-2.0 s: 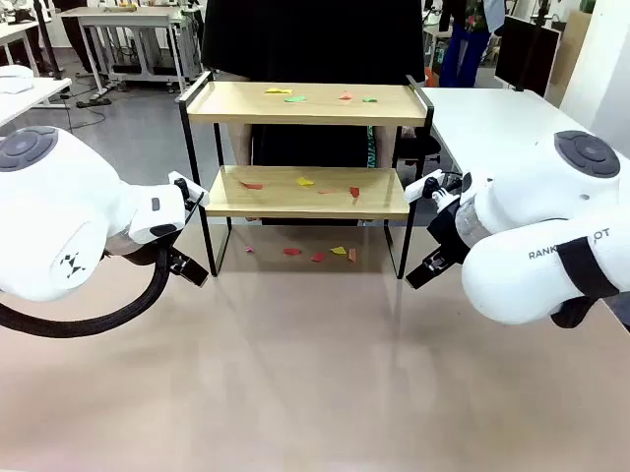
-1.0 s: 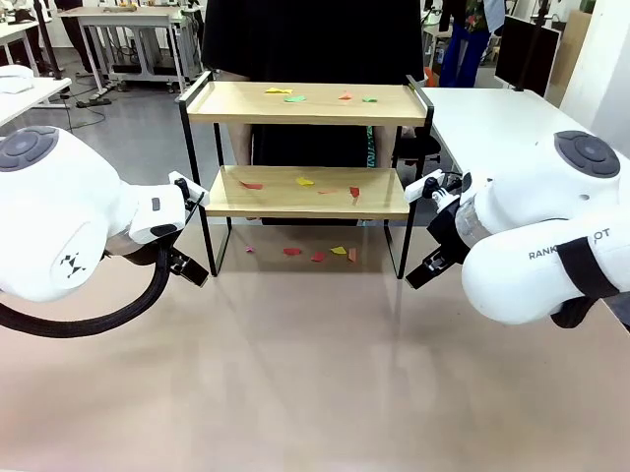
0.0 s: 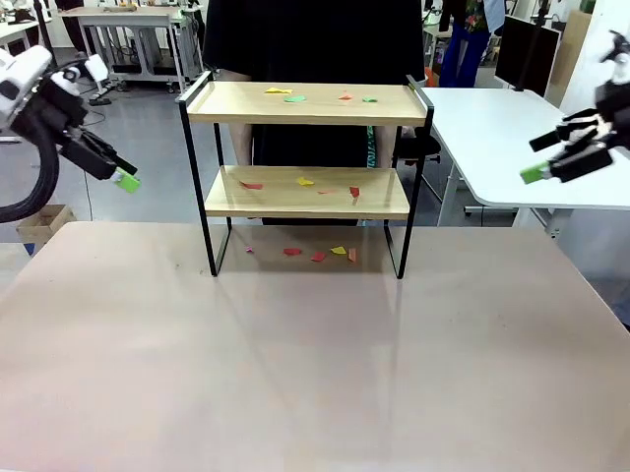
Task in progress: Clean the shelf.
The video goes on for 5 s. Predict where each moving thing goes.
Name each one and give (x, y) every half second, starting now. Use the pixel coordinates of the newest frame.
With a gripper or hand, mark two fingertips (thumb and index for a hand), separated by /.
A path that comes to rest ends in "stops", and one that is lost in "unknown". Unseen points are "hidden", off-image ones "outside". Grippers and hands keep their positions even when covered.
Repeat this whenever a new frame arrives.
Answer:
turquoise microfiber duster: (370, 149) (370, 149) (370, 149) (370, 149) (370, 149) (370, 149) (370, 149) (372, 149) (373, 149) (391, 157) (454, 125)
hand on the right: outside outside outside outside outside outside outside outside outside (407, 187)/(403, 200) (477, 139)/(462, 159)
robot's left gripper: (135, 190)/(135, 175) (121, 194)/(126, 179) (124, 192)/(130, 179) (119, 193)/(130, 183) (100, 192)/(116, 177) (102, 190)/(116, 169) (98, 183)/(112, 160) (92, 176)/(106, 153) stops
robot's right gripper: (529, 153)/(522, 179) (537, 173)/(536, 197) (544, 171)/(545, 193) (554, 171)/(561, 193) (558, 175)/(568, 193) (558, 173)/(567, 189) (565, 165)/(573, 182) stops

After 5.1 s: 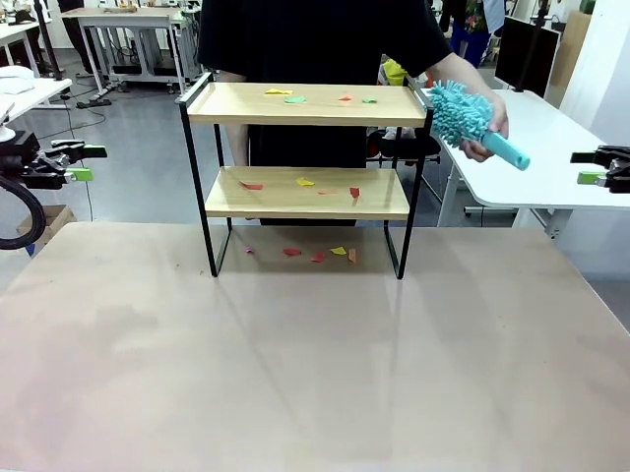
turquoise microfiber duster: (467, 119) (457, 117) (454, 119) (458, 126) stops
hand on the right: (491, 130)/(474, 150) (481, 130)/(464, 150) (477, 134)/(459, 153) (479, 144)/(461, 161) (481, 140)/(464, 158) (478, 143)/(461, 160) stops
robot's right gripper: (566, 162)/(574, 179) (566, 162)/(574, 179) (566, 162)/(574, 179) (572, 148)/(580, 160) (580, 84)/(577, 83) (574, 98)/(553, 95) (555, 115)/(533, 115) (545, 117)/(519, 118) (517, 145)/(481, 146) (515, 164)/(477, 165) (512, 169)/(472, 171)

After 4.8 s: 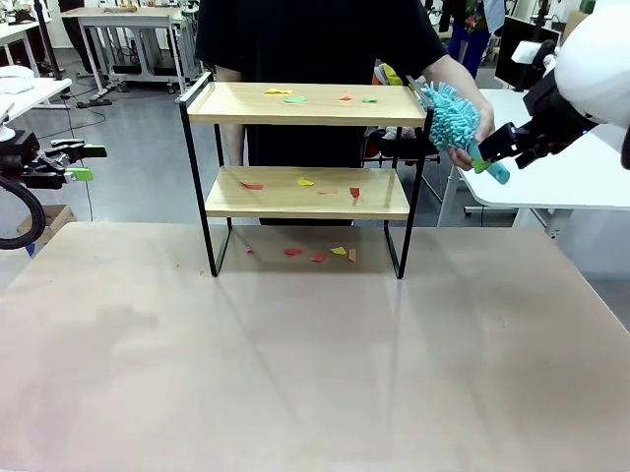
turquoise microfiber duster: (457, 123) (458, 124) (459, 127) (460, 134) (461, 141) (458, 145) (458, 146) (481, 152) (510, 175) (521, 223) (507, 278)
hand on the right: (477, 139)/(459, 156) (478, 140)/(459, 157) (482, 137)/(468, 154) (488, 132)/(486, 145) (494, 126)/(504, 135) (388, 154)/(398, 160) outside outside outside outside outside
robot's right gripper: (513, 168)/(473, 169) (500, 172)/(480, 173) (498, 173)/(481, 173) (493, 177)/(487, 177) (500, 179)/(494, 179) (497, 182)/(491, 181) (497, 182)/(491, 182) (533, 164)/(527, 165) (607, 174)/(602, 177) outside outside

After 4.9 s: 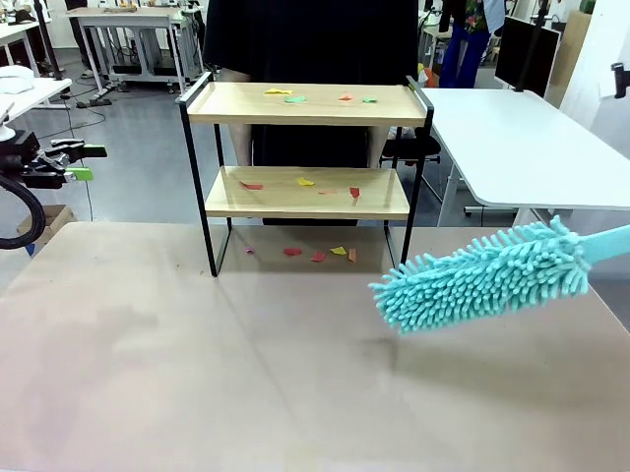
turquoise microfiber duster: (508, 274) (502, 293) (496, 311) (492, 323) (492, 323) (492, 323) (492, 323) (492, 323) (492, 323) (421, 291) (345, 260)
hand on the right: outside outside outside outside (291, 184)/(282, 195) (272, 222)/(274, 237) (272, 222)/(274, 237) (272, 222)/(274, 237) (272, 222)/(274, 237) (281, 194)/(279, 209) outside
robot's right gripper: outside outside outside outside outside outside outside outside outside (556, 265)/(556, 265) (441, 264)/(435, 262)

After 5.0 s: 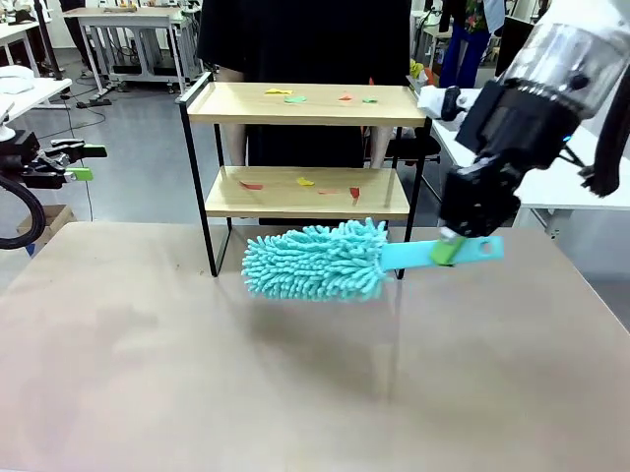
turquoise microfiber duster: (345, 260) (314, 277) (293, 286) (286, 281) (274, 276) (259, 268) (258, 259) (250, 252) (247, 251) stops
robot's right gripper: (441, 264)/(435, 262) (380, 296)/(373, 296) (363, 310)/(356, 309) (352, 309)/(344, 308) (310, 316)/(302, 315) (269, 317)/(261, 315) (258, 302)/(251, 299) (247, 289)/(240, 286) (245, 290)/(237, 287) (245, 289)/(237, 287) (239, 284)/(231, 281)

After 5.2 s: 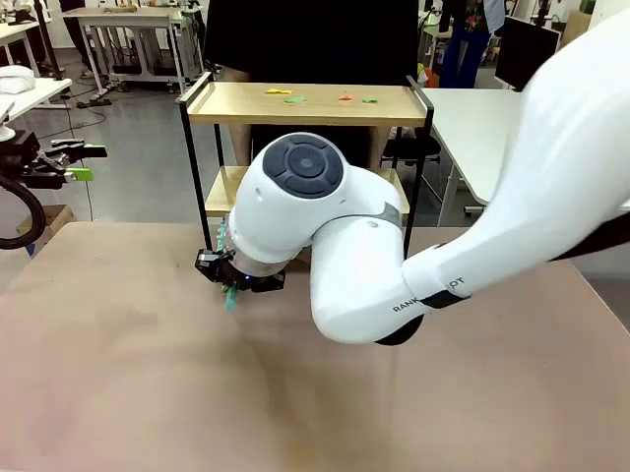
turquoise microfiber duster: (239, 251) (235, 255) (235, 257) (235, 261) (240, 264) (265, 266) (294, 266) (324, 268) (358, 267) (392, 262) (394, 260)
robot's right gripper: (232, 288)/(225, 286) (218, 296)/(211, 294) (219, 303)/(212, 301) (219, 309)/(212, 307) (222, 311)/(215, 309) (250, 319)/(244, 317) (284, 321)/(278, 319) (315, 323)/(309, 321) (355, 324)/(349, 322) (407, 311)/(400, 309) (405, 309)/(398, 307)

